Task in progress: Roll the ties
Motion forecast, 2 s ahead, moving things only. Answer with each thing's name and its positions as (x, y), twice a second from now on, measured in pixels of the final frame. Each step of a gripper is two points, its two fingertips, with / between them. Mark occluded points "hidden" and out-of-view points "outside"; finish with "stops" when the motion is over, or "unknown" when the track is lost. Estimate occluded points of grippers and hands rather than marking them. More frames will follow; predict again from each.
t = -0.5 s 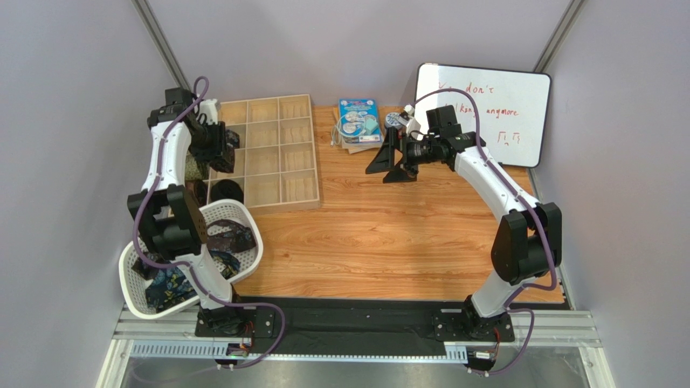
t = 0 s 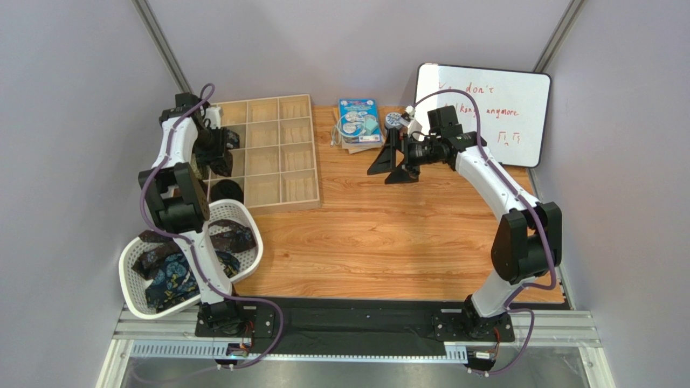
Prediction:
robot's left gripper: (217, 166)/(227, 165) (222, 169)/(233, 168) (215, 167)/(240, 164) (203, 132)/(232, 131) (265, 148)/(292, 158)
robot's right gripper: (368, 173)/(385, 181) (369, 175)/(385, 184) (375, 173)/(391, 182) (395, 161)/(413, 168) (448, 178)/(473, 182)

